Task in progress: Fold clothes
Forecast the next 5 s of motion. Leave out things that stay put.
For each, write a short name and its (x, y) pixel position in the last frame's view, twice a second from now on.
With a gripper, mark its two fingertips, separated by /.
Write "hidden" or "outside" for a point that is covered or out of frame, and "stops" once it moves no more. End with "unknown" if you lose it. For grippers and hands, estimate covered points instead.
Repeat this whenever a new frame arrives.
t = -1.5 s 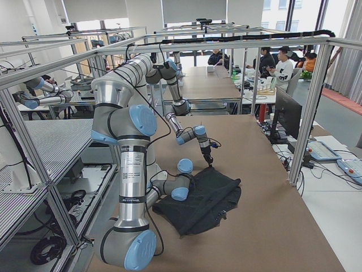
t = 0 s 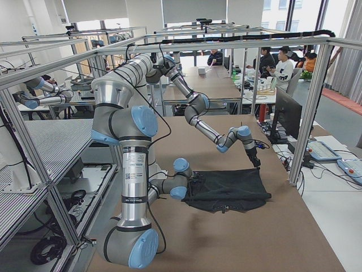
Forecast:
left gripper: (190, 196)/(192, 194) (187, 197)/(189, 194) (185, 198)/(187, 195) (183, 199)/(184, 195) (182, 200)/(184, 196) (183, 200)/(184, 197) (183, 201)/(183, 199) (179, 205)/(179, 203) (177, 209)/(177, 206) stops
right gripper: (259, 169)/(258, 168) (255, 167)/(254, 166) (251, 166)/(250, 163) (248, 164)/(247, 162) (248, 165)/(247, 162) (248, 165)/(247, 162) (247, 165)/(246, 162) stops

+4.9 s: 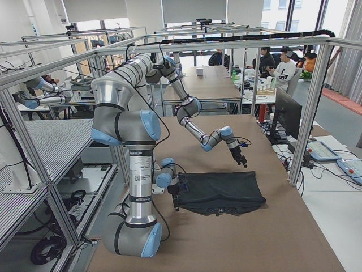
right gripper: (246, 168)/(245, 165) (246, 167)/(245, 164) (246, 165)/(245, 163) (245, 162)/(244, 159) (237, 145)/(235, 143) (227, 131)/(226, 129) (217, 121)/(215, 119) (212, 116)/(211, 114) stops

